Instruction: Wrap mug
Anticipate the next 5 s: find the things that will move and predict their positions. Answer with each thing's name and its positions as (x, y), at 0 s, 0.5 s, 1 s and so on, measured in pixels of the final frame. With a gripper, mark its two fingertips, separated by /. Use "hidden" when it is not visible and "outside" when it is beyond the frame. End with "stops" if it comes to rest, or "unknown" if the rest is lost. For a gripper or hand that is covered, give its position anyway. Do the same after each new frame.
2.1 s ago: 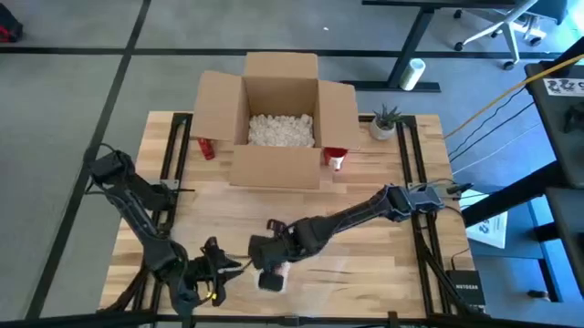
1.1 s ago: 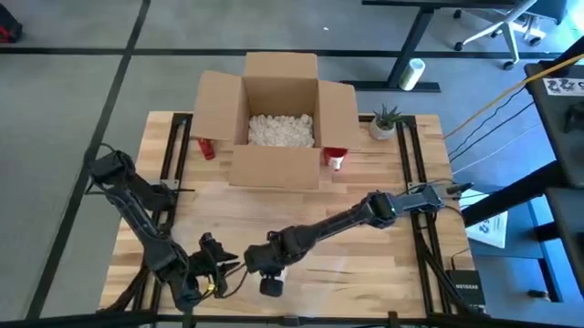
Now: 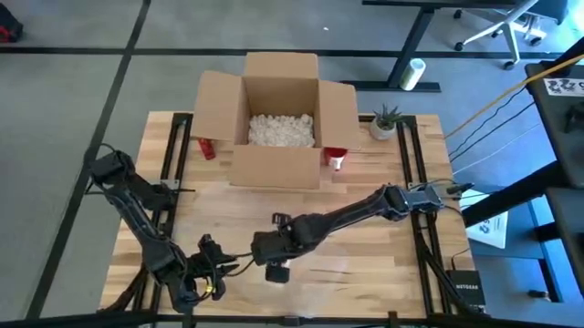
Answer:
right gripper: (276, 248)/(276, 255) (276, 252)/(276, 260) (279, 250)/(279, 257) (277, 249)/(277, 257) (278, 248)/(278, 255) (278, 248)/(278, 255) (276, 248)/(276, 256) (276, 249)/(276, 259) (277, 250)/(280, 263) (278, 251)/(281, 269) (278, 252)/(281, 270)

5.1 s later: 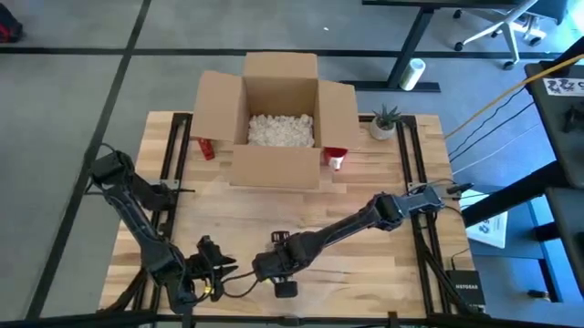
yellow mug: (272, 265) (272, 251) (276, 202) (282, 135) (277, 116) (278, 121) (281, 127) (284, 133) stops
bubble wrap sheet: (272, 261) (275, 252) (278, 208) (280, 139) (278, 120) (279, 124) (281, 128) (283, 131) stops
left gripper: (236, 260)/(238, 267) (236, 260)/(238, 267) (238, 255)/(240, 262) (241, 241)/(244, 248) (246, 224)/(249, 230) (248, 215)/(251, 222) stops
right gripper: (278, 252)/(281, 270) (283, 245)/(285, 254) (288, 202)/(290, 210) (289, 138)/(289, 146) (280, 118)/(282, 125) (277, 120)/(279, 128) (278, 123)/(280, 132) (278, 126)/(282, 136) (307, 137)/(309, 145) (343, 149)/(342, 156) (363, 175)/(361, 180)

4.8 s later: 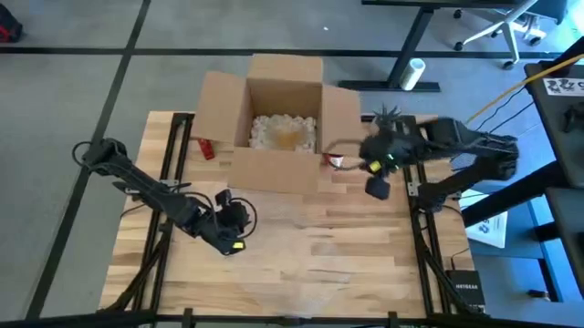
red and white mug: (335, 155) (335, 155) (335, 155) (335, 155) (335, 155) (334, 155) (331, 154) (328, 154) (331, 162) (332, 181) (313, 213)
right gripper: (361, 161)/(360, 168) (362, 187)/(362, 191) (356, 180)/(355, 184) (354, 176)/(352, 183) (346, 171)/(343, 178) (337, 165)/(334, 173) (327, 161)/(324, 170) (319, 160)/(317, 165) (320, 173)/(317, 178) (322, 198)/(320, 202) (309, 236)/(309, 241)

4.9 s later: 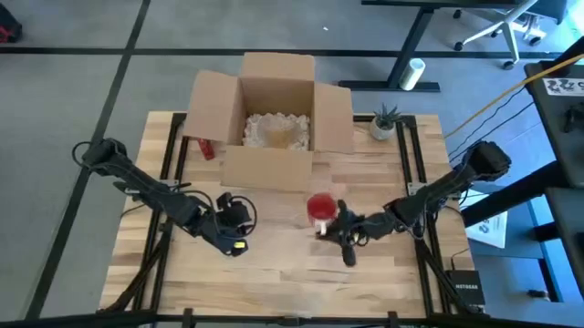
red and white mug: (321, 210) (281, 224) (269, 233) (256, 241) (257, 242) (258, 243) (258, 244) (258, 243) (258, 241) stops
left gripper: (251, 218)/(254, 225) (245, 232)/(246, 240) (238, 243)/(239, 251) (231, 254)/(232, 261) stops
right gripper: (317, 233)/(316, 238) (280, 247)/(280, 251) (269, 255)/(269, 260) (258, 262)/(258, 268) (259, 264)/(259, 269) (260, 264)/(261, 270) (262, 264)/(263, 269) (265, 259)/(267, 265) (270, 252)/(273, 258) (274, 245)/(276, 251) (276, 239)/(277, 244)

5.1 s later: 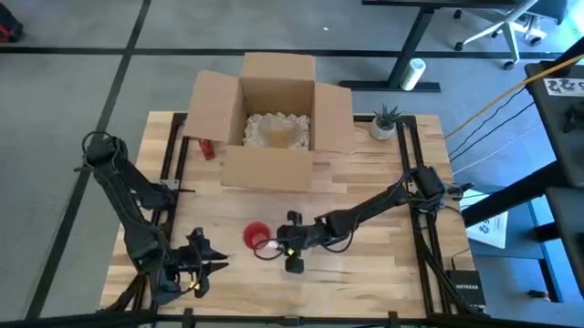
red and white mug: (258, 236) (258, 235) (259, 236) (259, 236) (259, 236) (259, 236) (259, 236) (259, 236) (260, 237) (281, 242) (282, 242)
bubble wrap sheet: (278, 237) (278, 237) (278, 237) (278, 237) (278, 237) (278, 237) (278, 237) (278, 237) (280, 238) (299, 241) (296, 241)
left gripper: (228, 257)/(229, 264) (228, 257)/(229, 264) (225, 261)/(226, 269) (227, 263)/(228, 270) (226, 263)/(228, 270) (227, 257)/(228, 264) (229, 245)/(230, 252) (231, 242)/(232, 249) (231, 242)/(232, 249) (232, 247)/(234, 253) (233, 248)/(235, 255)
right gripper: (276, 238)/(277, 243) (276, 234)/(276, 243) (283, 233)/(283, 243) (308, 234)/(308, 243) (341, 245)/(339, 252) (354, 237)/(353, 242) (341, 225)/(340, 231) (335, 227)/(336, 237) (334, 248)/(335, 252) (352, 253)/(353, 257) (334, 248)/(334, 251)

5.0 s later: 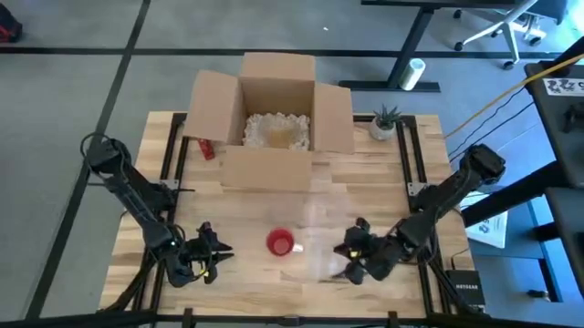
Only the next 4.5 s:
bubble wrap sheet: (296, 241) (286, 239) (276, 237) stops
left gripper: (233, 248)/(235, 255) (233, 249)/(235, 256) (234, 250)/(235, 257) (234, 248)/(235, 255) (234, 247)/(235, 253) (234, 246)/(235, 252) (234, 246)/(235, 252) (234, 245)/(235, 252) (239, 231)/(241, 238) (246, 220)/(249, 227)
right gripper: (334, 248)/(334, 251) (300, 248)/(300, 253) (266, 249)/(266, 254) (267, 246)/(267, 251) (268, 243)/(269, 249) (268, 241)/(269, 246) stops

